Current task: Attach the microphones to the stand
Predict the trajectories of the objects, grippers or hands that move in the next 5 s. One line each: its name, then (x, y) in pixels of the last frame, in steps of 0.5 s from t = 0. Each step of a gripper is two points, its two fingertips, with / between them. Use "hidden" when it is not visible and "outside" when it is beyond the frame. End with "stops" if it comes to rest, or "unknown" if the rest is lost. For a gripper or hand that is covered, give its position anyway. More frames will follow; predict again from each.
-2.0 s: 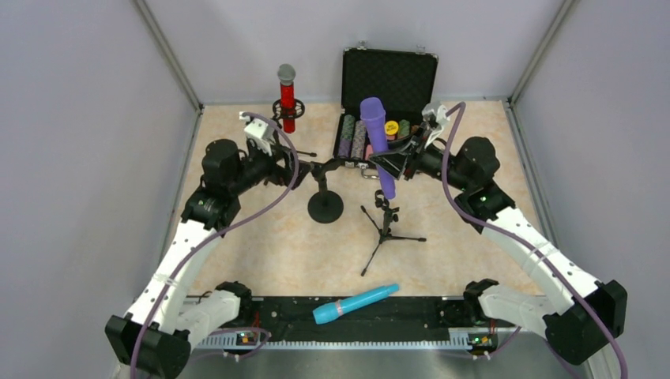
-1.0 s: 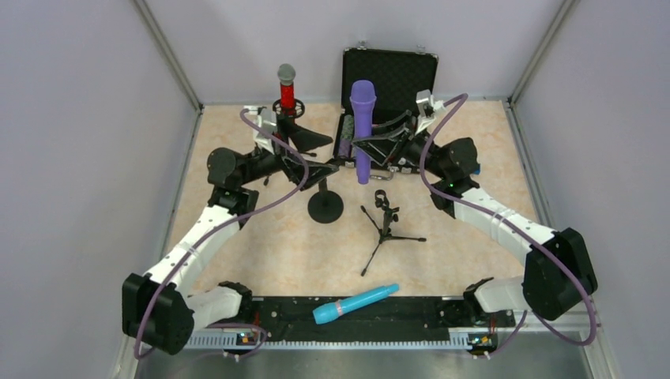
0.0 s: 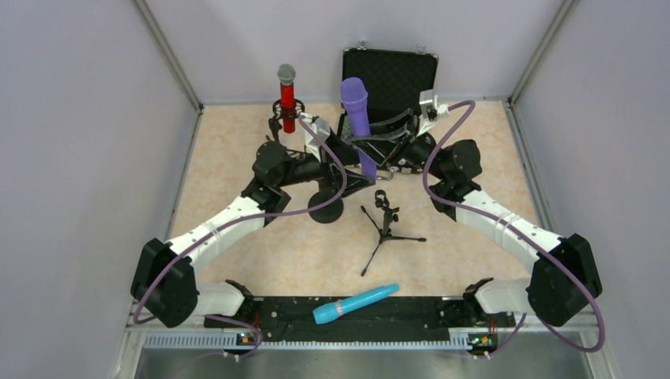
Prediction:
purple microphone: (360, 129) (362, 132) (363, 136) (362, 145) (360, 149) (360, 148) (363, 150) (364, 147) (362, 138) (362, 133) (360, 129)
robot's left gripper: (370, 158)/(375, 179) (381, 156)/(383, 168) (375, 167)/(376, 176) (364, 178)/(366, 188) (362, 180)/(364, 189) (347, 161)/(361, 184) (309, 124)/(334, 136) (273, 140)/(304, 146) (285, 139)/(309, 153) (315, 142)/(327, 164) (322, 154)/(331, 178)
robot's right gripper: (350, 137)/(353, 130) (352, 138)/(354, 131) (353, 145)/(356, 137) (349, 157)/(356, 137) (345, 152)/(346, 144) (345, 149)/(346, 142) (351, 151)/(354, 145) (353, 148)/(356, 142) (348, 138)/(352, 133) (352, 131)/(358, 125) (348, 127)/(354, 121)

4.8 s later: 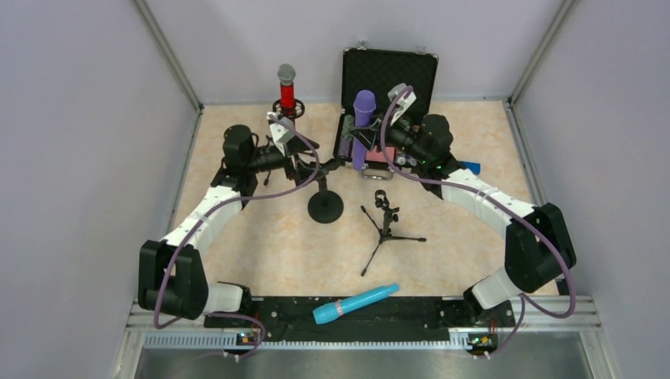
purple microphone: (362, 129) (356, 130) (349, 130) (343, 131) (341, 134) (339, 137) (337, 141) (334, 146) stops
robot's left gripper: (320, 147)/(329, 170) (319, 155)/(329, 178) (323, 164)/(325, 170) (322, 162)/(326, 172) (322, 161)/(326, 173) (321, 159)/(327, 175) (322, 162)/(329, 185) (323, 170)/(326, 180) (322, 170)/(326, 181) (320, 162)/(328, 189) (308, 149)/(320, 178)
robot's right gripper: (350, 128)/(355, 122) (344, 127)/(350, 120) (336, 130)/(342, 123) (328, 133)/(333, 126) (327, 139)/(332, 131) (326, 139)/(331, 131) (324, 141)/(329, 133) (320, 148)/(325, 140) (318, 149)/(323, 141) (318, 150)/(323, 142) (313, 160)/(327, 138)

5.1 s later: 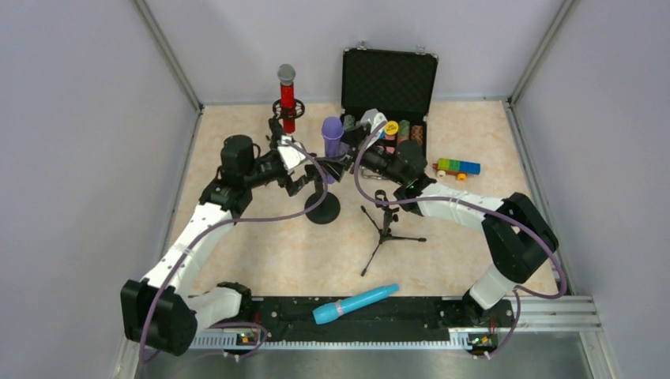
robot's left gripper: (300, 145)/(315, 175) (281, 144)/(304, 174) (289, 172)/(309, 199) (301, 189)/(318, 207) (304, 189)/(320, 206) (307, 182)/(322, 204) (314, 185)/(325, 212) (330, 207)/(337, 237) (344, 245)/(350, 275) (347, 280)/(356, 310) (351, 287)/(363, 314)
robot's right gripper: (314, 159)/(329, 135) (327, 161)/(346, 138) (353, 171)/(376, 151) (368, 194)/(393, 179) (369, 202)/(391, 188) (369, 203)/(375, 198) (369, 202)/(385, 182) (361, 195)/(384, 171) (374, 182)/(397, 170) (379, 179)/(399, 172) (382, 176)/(402, 170)

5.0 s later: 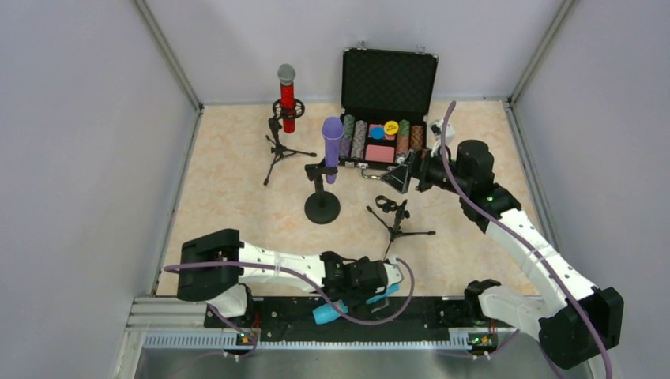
light blue microphone: (355, 304) (354, 302) (349, 257) (344, 222) (332, 212) (318, 205) (315, 200) (326, 199) (334, 198) stops
robot's left gripper: (352, 287)/(363, 313) (355, 295)/(359, 306) (356, 247)/(362, 257) (344, 208)/(350, 222) (339, 208)/(341, 220) (329, 200)/(325, 206) (326, 198)/(319, 200) (342, 200)/(334, 201) (349, 198)/(340, 199) (351, 197)/(342, 198) (357, 195)/(334, 198)
robot's right gripper: (382, 176)/(402, 170) (384, 174)/(404, 168) (384, 174)/(403, 169) (382, 175)/(400, 169) (378, 180)/(392, 173) (376, 185)/(386, 179) (361, 196)/(367, 188) (349, 209)/(349, 197) (347, 216)/(344, 205) (342, 219)/(340, 212) (340, 216)/(339, 212)

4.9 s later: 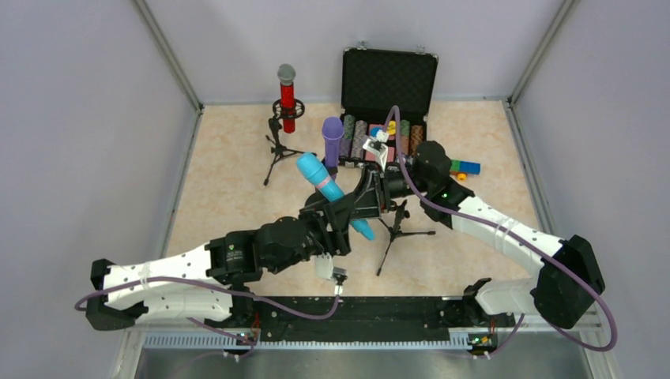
light blue microphone: (334, 196) (341, 182) (350, 169) (363, 157) (370, 149) (367, 146) (364, 143) (363, 146) (365, 159) (365, 171) (361, 170)
robot's left gripper: (353, 195)/(337, 198) (353, 194)/(330, 198) (334, 198)/(318, 213) (324, 198)/(337, 230) (346, 187)/(368, 208) (372, 186)/(383, 201) (378, 188)/(381, 192) (368, 193)/(370, 197) (370, 210)/(372, 214) (363, 218)/(365, 223) (361, 216)/(364, 223)
robot's right gripper: (340, 217)/(339, 213) (338, 210)/(338, 206) (353, 189)/(355, 184) (365, 173)/(369, 168) (365, 167)/(368, 161) (359, 168)/(361, 162) (360, 166)/(362, 159) (351, 177)/(356, 156) (344, 176)/(345, 158) (349, 176)/(348, 164) (349, 176)/(348, 169)

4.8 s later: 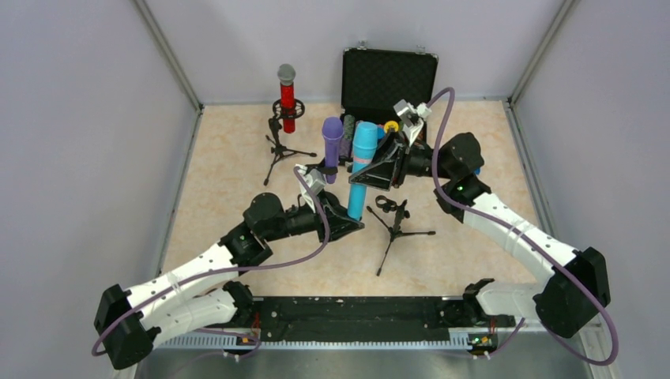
light blue microphone: (361, 171) (361, 168) (371, 163) (373, 163) (371, 161) (377, 152) (384, 152) (384, 160) (383, 164) stops
robot's left gripper: (362, 218)/(364, 223) (356, 205)/(370, 225) (348, 173)/(361, 190) (284, 144)/(296, 146) (241, 169)/(265, 159) (253, 183)/(280, 184) (261, 183)/(287, 189) stops
robot's right gripper: (349, 176)/(348, 170) (349, 172)/(349, 165) (358, 162)/(362, 157) (362, 161)/(366, 156) (357, 162)/(362, 157) (365, 152)/(371, 146) (373, 153)/(379, 148) (373, 161)/(379, 155) stops

